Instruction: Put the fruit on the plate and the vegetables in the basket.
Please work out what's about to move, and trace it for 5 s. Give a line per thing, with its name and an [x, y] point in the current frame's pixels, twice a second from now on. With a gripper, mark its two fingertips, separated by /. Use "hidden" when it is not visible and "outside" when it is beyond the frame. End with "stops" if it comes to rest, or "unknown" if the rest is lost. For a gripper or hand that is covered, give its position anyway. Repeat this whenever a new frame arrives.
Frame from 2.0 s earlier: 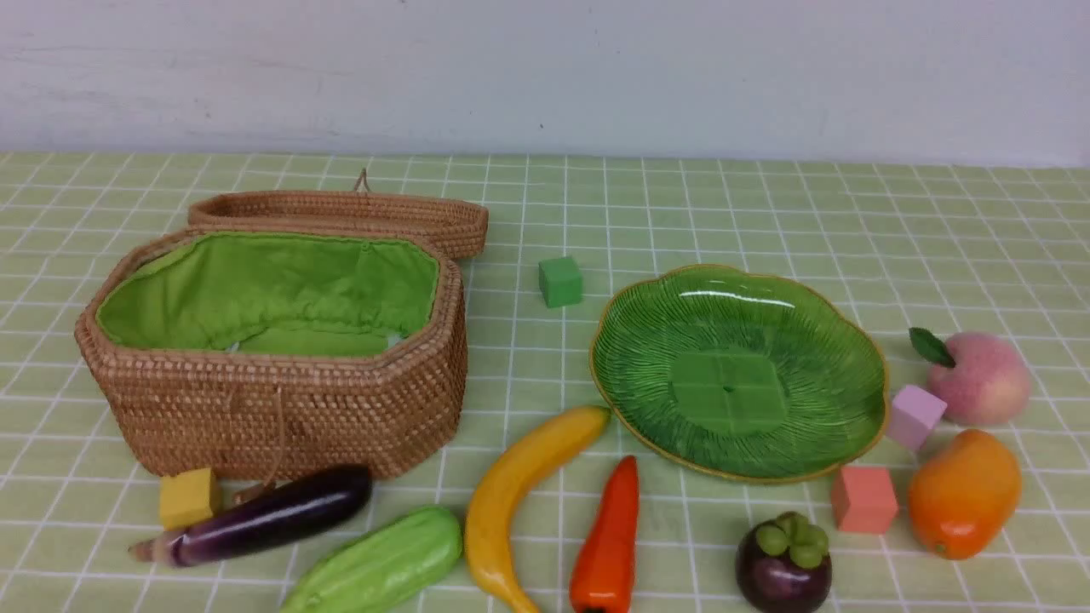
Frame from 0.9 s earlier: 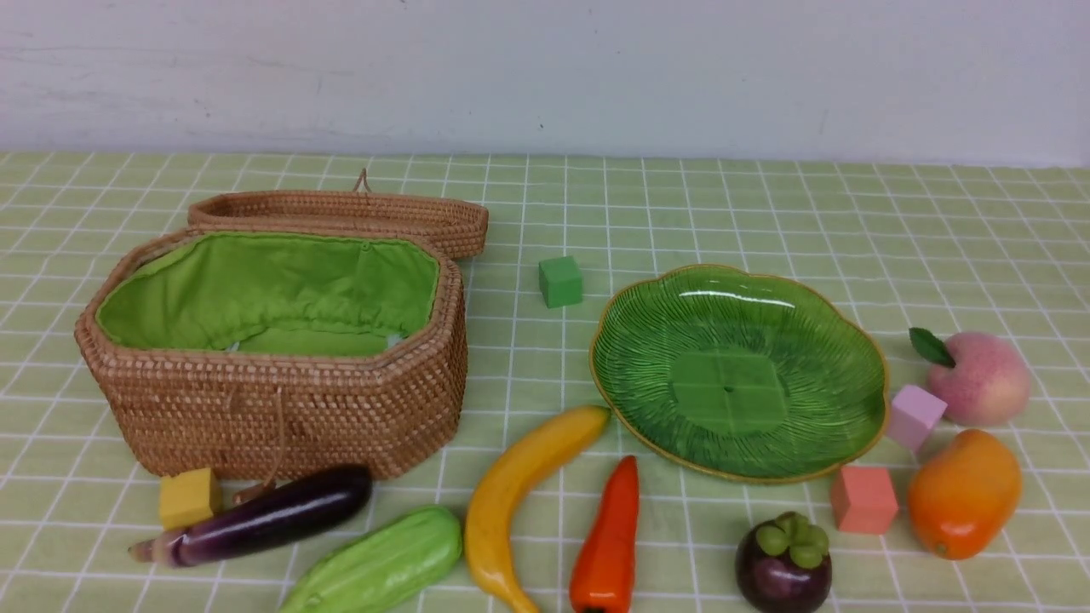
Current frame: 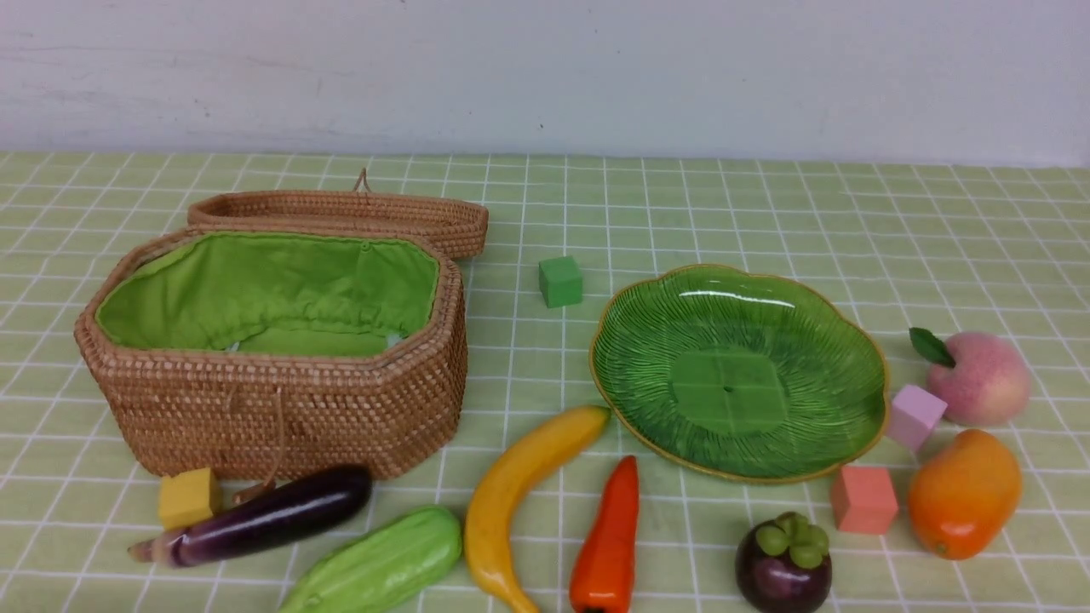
robot's left gripper: outside [8, 572]/[14, 550] [111, 529]/[111, 529] outside [349, 559]/[391, 611] [369, 537]/[420, 607] [370, 518]/[419, 590] [378, 520]/[425, 591] [379, 546]/outside [380, 561]/outside [372, 564]/outside
robot's right gripper: outside outside outside outside outside outside [1070, 589]/[1073, 580] outside/[1069, 607] outside stops

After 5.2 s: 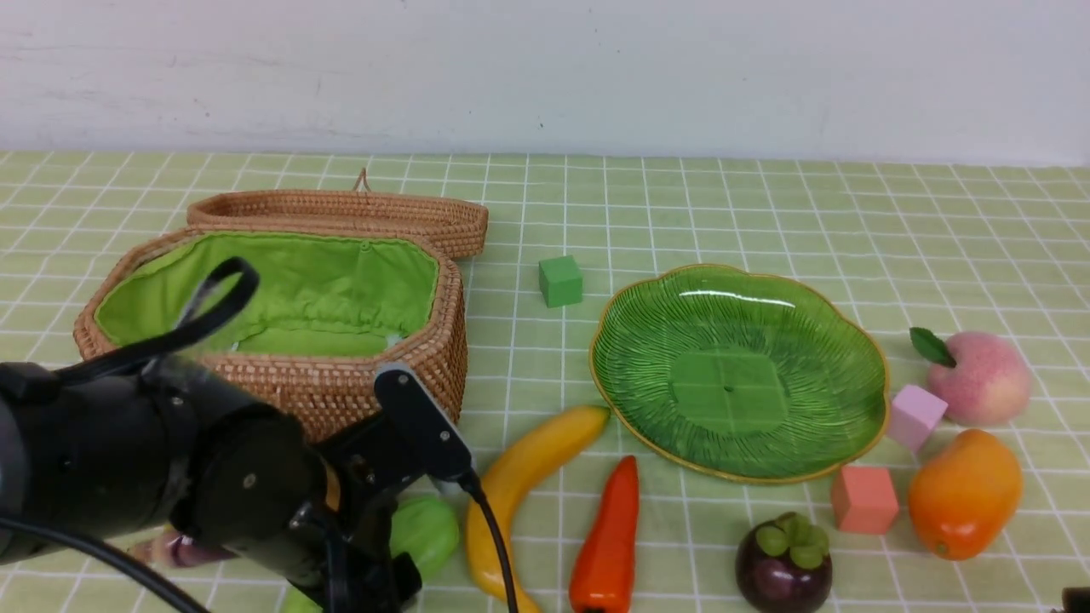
light green gourd: [371, 562] [349, 569] [304, 538] [275, 475] [300, 316] [274, 287] [277, 298] [272, 347] stops
robot's left gripper: [372, 547]/[406, 605] [345, 560]/outside [307, 558]/outside [269, 428]/[317, 498] [279, 258]/[315, 324] [281, 246]/[304, 306] [282, 226]/[313, 296] [249, 215]/[311, 278] [229, 530]/[230, 532] [239, 497]/[284, 579] [253, 487]/[288, 562]
robot's right gripper: outside outside/[1070, 599] [1073, 525]/[1079, 510] outside outside outside outside outside [1082, 465]/[1084, 461] outside outside

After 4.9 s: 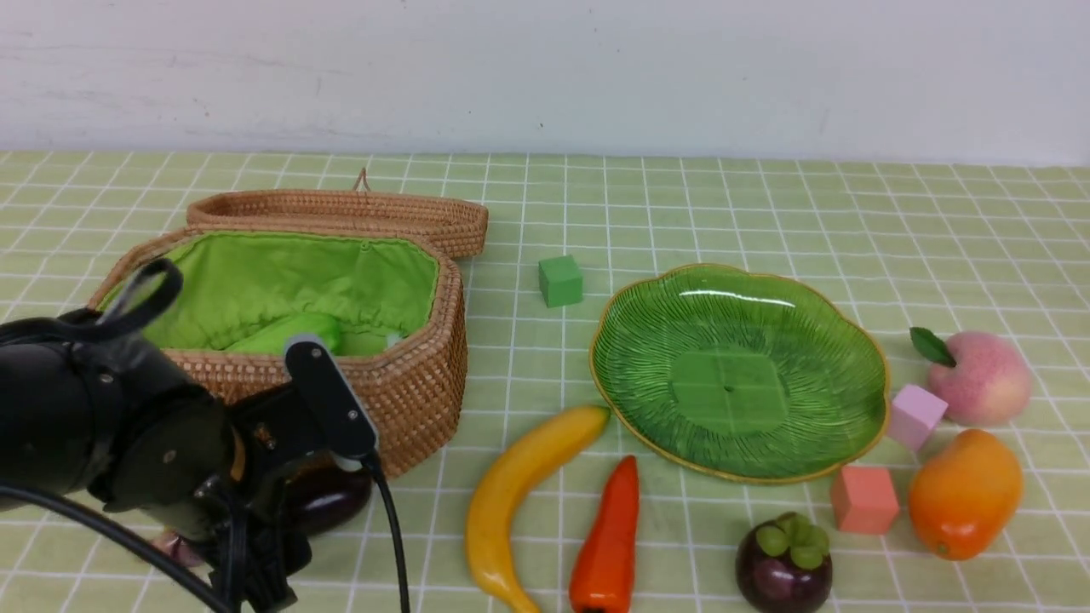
purple eggplant: [261, 518] [254, 528] [248, 539] [227, 514] [209, 368] [256, 257] [276, 317] hidden hidden hidden hidden
robot's left gripper: [250, 490]/[286, 565] [261, 510]/[290, 584] [259, 523]/[279, 573] [220, 519]/[245, 577] [206, 317]/[242, 377] [253, 244]/[280, 294] [254, 207]/[298, 285] [286, 236]/[324, 265] [495, 508]/[524, 526] [515, 445]/[571, 493] [521, 441]/[567, 494]
robot's right gripper: outside outside outside outside/[1065, 603] outside outside outside outside [1076, 470]/[1080, 462] outside outside

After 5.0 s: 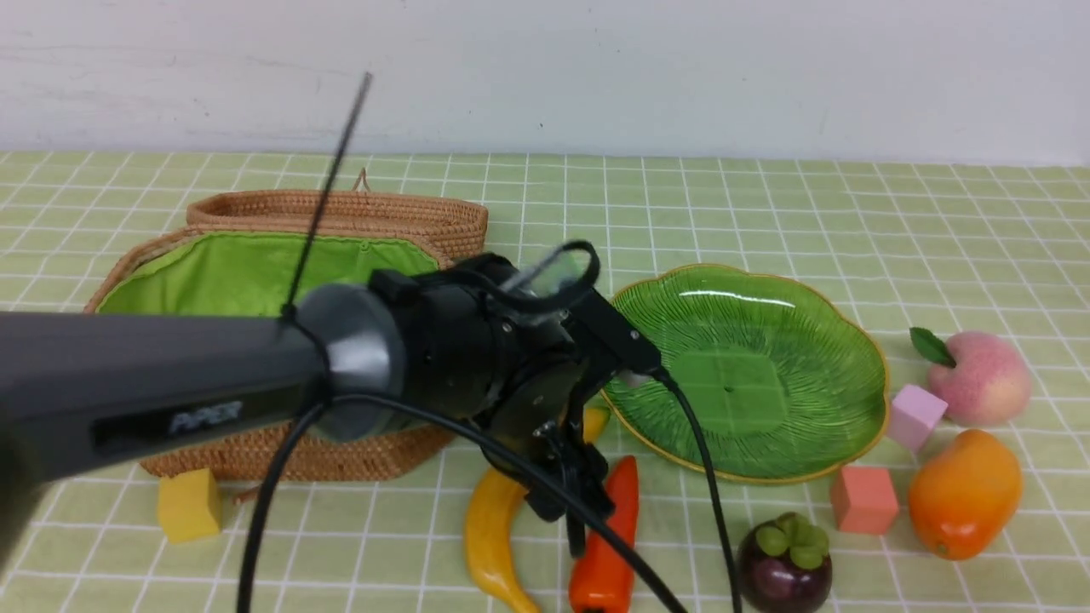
yellow banana: [518, 494] [522, 502] [523, 477] [524, 439] [550, 396] [742, 317] [745, 348] [736, 381] stops
robot's left gripper: [522, 439]/[568, 491] [524, 471]/[550, 504] [523, 447]/[551, 481] [524, 377]/[557, 411] [553, 337]/[586, 372] [754, 266]/[783, 300] [724, 252]/[785, 322] [634, 272]/[634, 272] [554, 523]/[558, 526] [563, 556]/[653, 600] [570, 575]/[623, 607]

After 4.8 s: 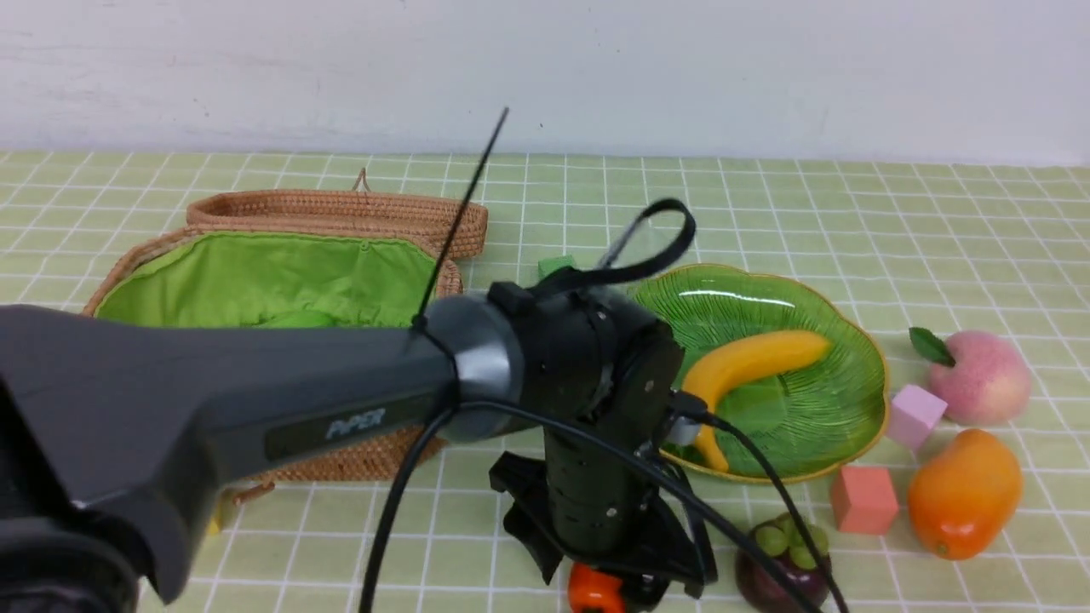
orange-red carrot: [606, 547] [574, 555] [509, 462] [418, 375] [327, 287] [277, 271] [286, 344] stops
robot's left gripper: [568, 567]/[641, 607] [541, 587]/outside [464, 397]/[527, 436] [262, 201]/[316, 244] [250, 218]/[283, 269] [212, 191]/[270, 262] [199, 187]/[206, 190] [152, 543]/[152, 543] outside [228, 594]/[228, 594] [230, 597]/[230, 597]
robot's right gripper: outside outside outside outside outside outside [1061, 474]/[1068, 465] [966, 518]/[970, 517] [884, 563]/[900, 557] [780, 561]/[887, 541] [745, 555]/[833, 541]

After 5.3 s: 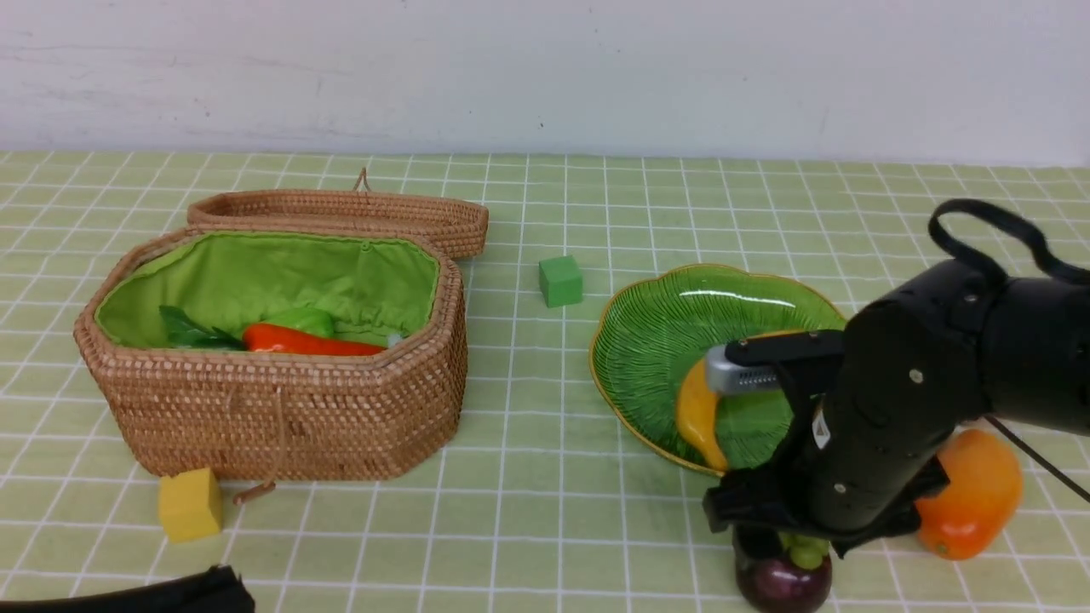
dark purple mangosteen: [783, 564] [787, 567] [787, 567] [785, 570] [789, 582] [808, 576] [805, 456] [755, 309] [711, 301] [697, 312] [721, 304]
robot's left gripper: [232, 603]/[232, 603] outside outside outside outside outside [209, 575]/[211, 579] [141, 460]/[146, 465] [153, 476]/[158, 482] [153, 476]/[160, 484] [177, 513]/[184, 522]
robot's right gripper: [742, 552]/[829, 540] [732, 569]/[818, 555] [729, 571]/[813, 559] [729, 576]/[812, 561] [731, 581]/[813, 564] [749, 599]/[835, 582] [737, 438]/[826, 424] [714, 283]/[790, 284] [679, 288]/[748, 285] [703, 288]/[776, 282] [1012, 416]/[1050, 414]

